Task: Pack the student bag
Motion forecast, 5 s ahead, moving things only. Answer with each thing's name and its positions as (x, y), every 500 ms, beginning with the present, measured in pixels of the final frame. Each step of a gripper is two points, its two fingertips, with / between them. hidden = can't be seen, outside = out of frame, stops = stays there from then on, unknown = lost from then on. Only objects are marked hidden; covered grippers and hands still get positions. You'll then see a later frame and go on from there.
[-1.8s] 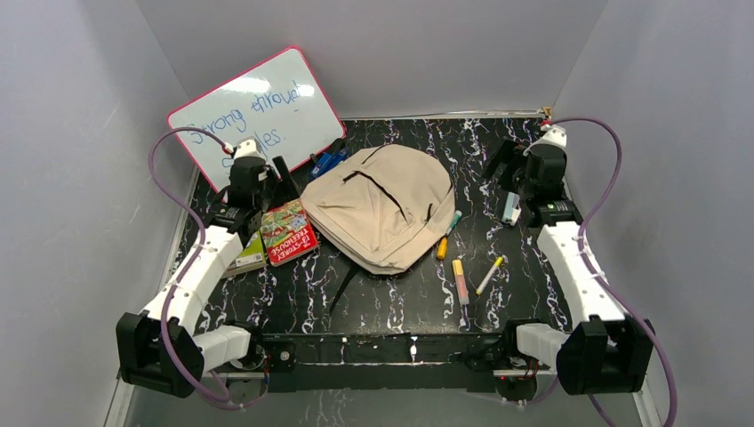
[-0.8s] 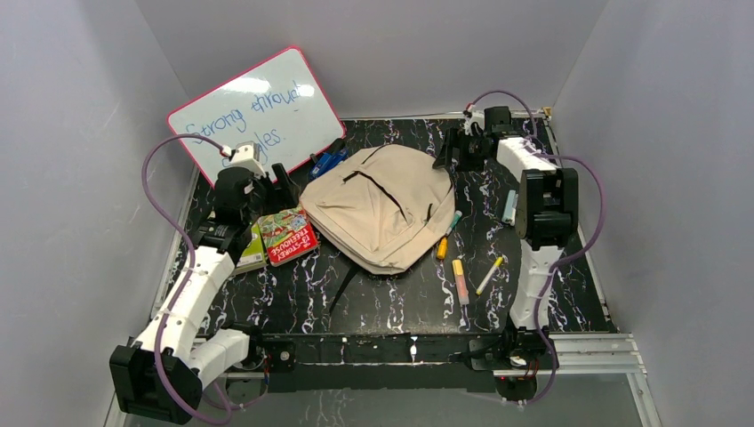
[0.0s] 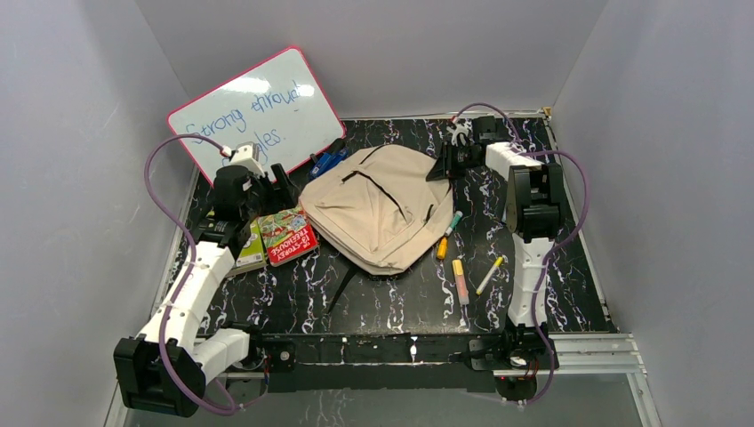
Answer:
beige backpack: (378, 208) (389, 189) (399, 173) (411, 167) (438, 176) (439, 177) (439, 178) (441, 179) (443, 179) (431, 185) (417, 191)
red book: (286, 231) (293, 227) (300, 223) (307, 216) (319, 203) (319, 204) (317, 206) (309, 215) (299, 223) stops
robot's left gripper: (272, 195)/(299, 189) (273, 197)/(299, 190) (282, 194)/(306, 188) (290, 192)/(311, 186) (309, 201)/(329, 194) (342, 175)/(363, 171) (345, 183)/(364, 184) (337, 198)/(353, 200) (326, 212)/(344, 214) (327, 197)/(346, 198) (339, 203)/(357, 204)
robot's right gripper: (427, 179)/(429, 179) (438, 141)/(438, 141) (442, 146)/(442, 146) (463, 150)/(463, 150) (480, 158)/(480, 158) (476, 155)/(476, 155) (473, 158)/(473, 158) (473, 159)/(473, 159) (486, 162)/(486, 162) (461, 163)/(461, 163) (454, 183)/(468, 186)

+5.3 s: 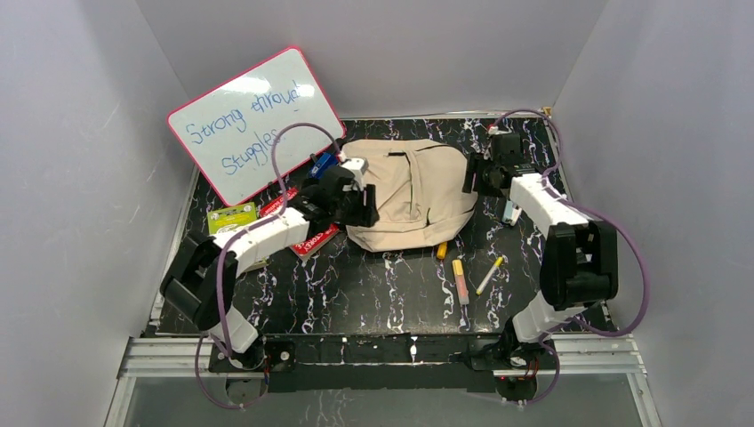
robot's left gripper: (362, 215)/(379, 217) (373, 234)/(390, 238) (373, 234)/(389, 238) (373, 235)/(389, 239) (373, 235)/(389, 239) (373, 235)/(387, 238) (374, 232)/(388, 234) (376, 230)/(390, 233) (375, 230)/(389, 233) (358, 217)/(388, 225) (388, 210)/(414, 227)
robot's right gripper: (464, 188)/(486, 191) (426, 185)/(446, 183) (421, 207)/(435, 206) (421, 212)/(431, 211) (426, 212)/(426, 212) (438, 207)/(438, 207) (468, 200)/(468, 200) (489, 185)/(489, 185) (483, 171)/(483, 171) (450, 173)/(450, 173) (436, 176)/(436, 176)

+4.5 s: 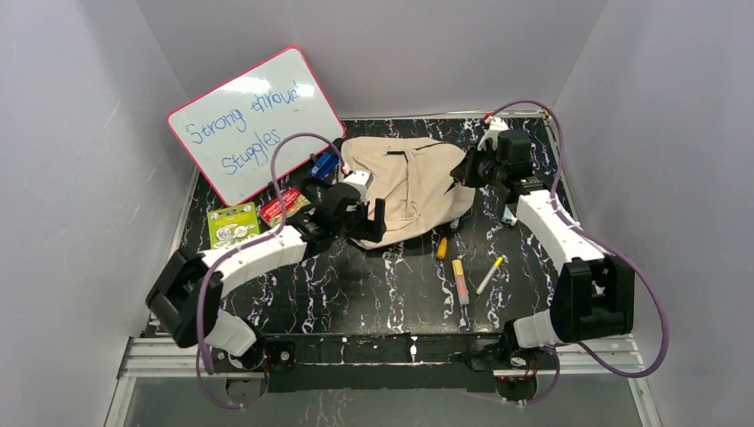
beige backpack: (408, 191) (406, 193) (403, 194) (401, 194) (400, 192) (397, 196) (393, 201) (390, 206) (422, 194) (433, 178) (417, 174)
robot's left gripper: (357, 221)/(385, 228) (385, 210)/(412, 226) (407, 202)/(435, 221) (416, 205)/(438, 219) (418, 212)/(422, 215) (409, 219)/(412, 220) (392, 227)/(394, 228) (382, 232)/(384, 233) (404, 213)/(406, 215) (370, 157)/(373, 158) (353, 157)/(380, 170)
robot's right gripper: (452, 172)/(452, 172) (436, 176)/(436, 176) (431, 175)/(431, 175) (432, 174)/(432, 174) (434, 173)/(434, 173) (457, 167)/(457, 167) (472, 163)/(472, 163) (476, 166)/(476, 166) (513, 123)/(513, 123) (504, 133)/(504, 133) (456, 168)/(456, 168)

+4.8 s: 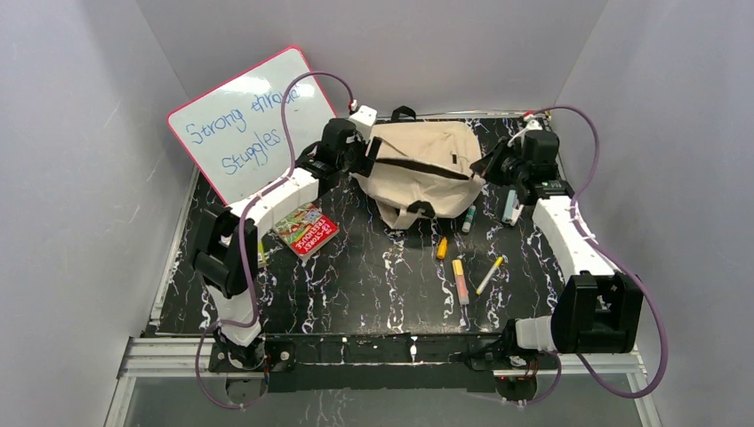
beige backpack: (419, 170) (414, 180) (408, 182) (407, 184) (407, 187) (406, 189) (402, 191) (398, 194) (394, 197) (397, 195) (400, 194)
robot's left gripper: (350, 150)/(373, 160) (395, 177)/(419, 200) (402, 183)/(416, 214) (401, 180)/(408, 212) (406, 205)/(407, 219) (400, 220)/(400, 223) (388, 229)/(389, 232) (384, 232)/(384, 235) (381, 234)/(381, 237) (376, 217)/(384, 239) (328, 203)/(356, 202)
robot's right gripper: (473, 165)/(473, 165) (438, 175)/(438, 175) (432, 185)/(432, 185) (420, 195)/(420, 195) (417, 194)/(417, 194) (422, 195)/(422, 195) (442, 209)/(442, 209) (451, 212)/(451, 212) (451, 203)/(451, 203) (464, 186)/(467, 186) (444, 169)/(462, 169)

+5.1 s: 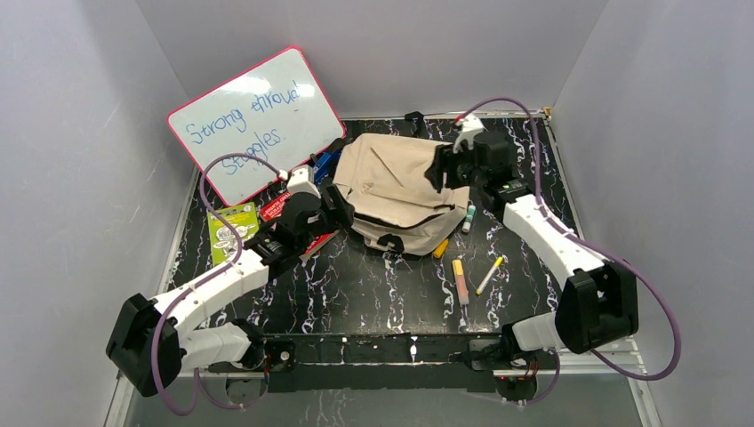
beige backpack: (401, 193) (401, 193) (401, 193) (401, 193) (400, 194) (398, 196) (396, 197) (395, 197) (399, 192) (409, 181) (416, 181)
green and white glue stick: (469, 218) (469, 218) (469, 218) hidden hidden hidden (469, 218) (469, 218) (470, 220) (473, 224) (481, 236)
robot's left gripper: (326, 213)/(353, 206) (320, 237)/(343, 222) (324, 243)/(346, 228) (322, 243)/(344, 227) (321, 245)/(343, 229) (322, 245)/(344, 228) (340, 232)/(363, 213) (352, 225)/(371, 205) (377, 222)/(379, 218) (377, 181)/(378, 179) (351, 185)/(353, 184)
robot's right gripper: (425, 174)/(443, 169) (377, 211)/(391, 193) (371, 221)/(382, 202) (368, 223)/(377, 205) (373, 223)/(382, 207) (379, 210)/(379, 210) (372, 188)/(372, 188) (371, 184)/(371, 184) (372, 184)/(372, 184) (414, 144)/(414, 144) (431, 140)/(431, 140)

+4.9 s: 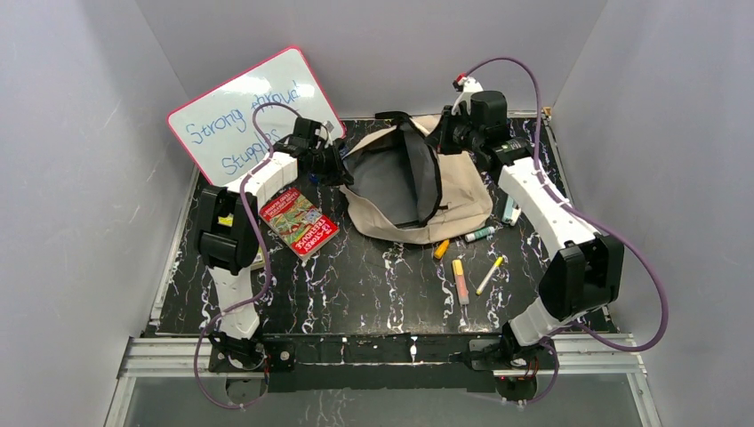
green and white glue stick: (479, 234) (490, 250) (500, 265) stops
robot's right gripper: (427, 139)/(427, 139) (453, 147)/(453, 147) (456, 157)/(457, 157) (459, 153)/(472, 153) (454, 144)/(466, 144) (387, 174)/(398, 170) (353, 200)/(374, 188) (359, 195)/(368, 189) (380, 179)/(380, 179) (450, 156)/(450, 156) (461, 178)/(461, 178)

